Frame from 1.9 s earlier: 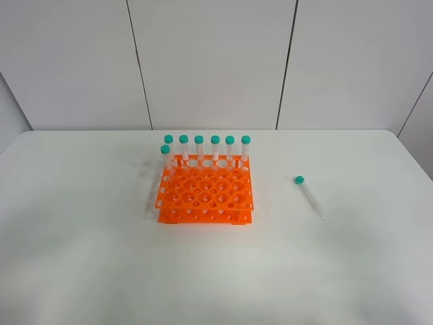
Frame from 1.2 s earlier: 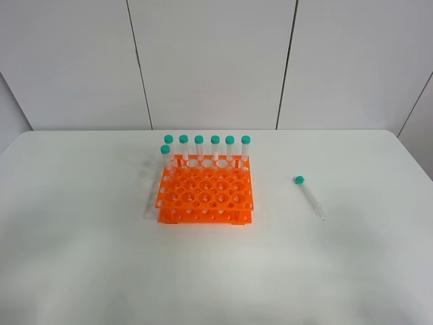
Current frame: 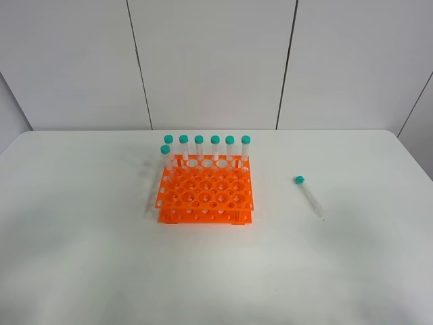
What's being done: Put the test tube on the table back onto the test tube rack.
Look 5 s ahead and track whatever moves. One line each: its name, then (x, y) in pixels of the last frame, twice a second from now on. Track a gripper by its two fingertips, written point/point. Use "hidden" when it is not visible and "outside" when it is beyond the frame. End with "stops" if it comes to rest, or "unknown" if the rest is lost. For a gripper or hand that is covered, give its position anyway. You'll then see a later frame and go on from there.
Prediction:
right black gripper: outside outside outside outside (315, 193)/(342, 183) (312, 197)/(339, 189) (306, 205)/(331, 200) (310, 210)/(335, 205) (311, 209)/(334, 204) (314, 209)/(330, 205) (318, 204)/(326, 201)

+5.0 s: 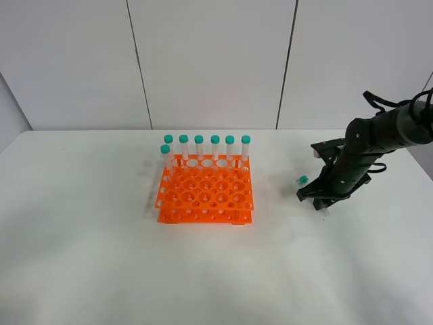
clear test tube with teal cap: (314, 196) (306, 137) (287, 83) (262, 67) (233, 87) (227, 128) (233, 157) (234, 163) stops
left black gripper: outside outside outside outside outside outside outside outside (32, 192)/(0, 152) (97, 170)/(63, 131) (160, 156)/(126, 116)
right black gripper: (317, 209)/(326, 205) (310, 155)/(318, 150) (291, 105)/(298, 98) (266, 92)/(274, 83) (234, 113)/(246, 102) (226, 150)/(240, 139) (232, 178)/(245, 167) (233, 184)/(246, 173) stops

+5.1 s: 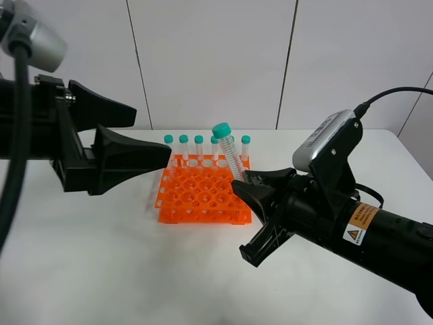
clear test tube with teal cap: (234, 162) (234, 162) (234, 162) (234, 162) (234, 161) (235, 154) (236, 152) (236, 149) (229, 142) stops
left black gripper: (170, 156)/(135, 116) (232, 160)/(195, 118) (246, 152)/(206, 115) (247, 150)/(211, 119) (248, 141)/(214, 117) (247, 131)/(221, 115) (244, 127)/(228, 118) (246, 124)/(231, 115) (244, 113)/(229, 104) stops
right black gripper: (233, 183)/(246, 173) (233, 183)/(246, 173) (233, 183)/(246, 173) (233, 183)/(246, 173) (233, 182)/(246, 172) (234, 176)/(246, 166) (234, 175)/(247, 164) (235, 173)/(248, 162) (219, 183)/(238, 166) (222, 179)/(243, 163) (224, 202)/(261, 167)

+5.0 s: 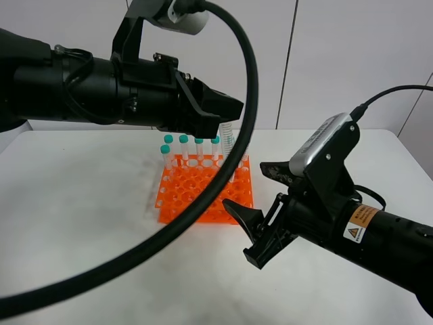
clear test tube with teal cap: (228, 140) (228, 140) (228, 141) (229, 142) (230, 145) (232, 147) stops
left black gripper: (242, 110)/(227, 103) (242, 110)/(227, 103) (242, 110)/(228, 103) (244, 111)/(230, 104) (246, 114)/(232, 106) (248, 117)/(235, 108) (249, 118)/(237, 109) stops
right black gripper: (224, 202)/(261, 167) (228, 233)/(265, 195) (270, 217)/(292, 199) (309, 198)/(319, 196) (327, 197)/(338, 194) (346, 197)/(357, 191) (361, 190)/(371, 182) (372, 181)/(382, 170) (405, 150)/(416, 142) outside outside

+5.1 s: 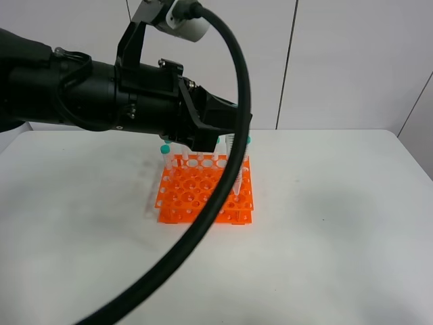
clear test tube with teal cap: (233, 150) (233, 150) (233, 150) (233, 149) (232, 147) (222, 140) (191, 122) (172, 114) (176, 120) (181, 128) (184, 138)
left black gripper: (250, 119)/(238, 110) (250, 119)/(238, 110) (250, 119)/(238, 110) (250, 119)/(238, 110) (249, 118)/(237, 109) (239, 113)/(227, 104) (206, 101)/(195, 91) (183, 94)/(173, 86) (183, 99)/(174, 93) (187, 107)/(177, 102) (191, 116)/(180, 111)

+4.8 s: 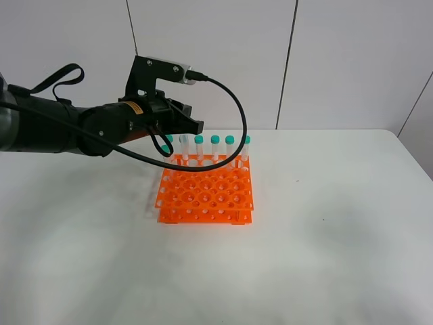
clear test tube with teal cap: (184, 134) (185, 146) (185, 154) (184, 155) (183, 155) (182, 160) (181, 167) stops
left black gripper: (190, 112)/(180, 108) (191, 123)/(181, 119) (193, 131)/(182, 127) (191, 133)/(180, 129) (190, 134)/(179, 129) (189, 139)/(178, 135) (188, 148)/(177, 144) stops

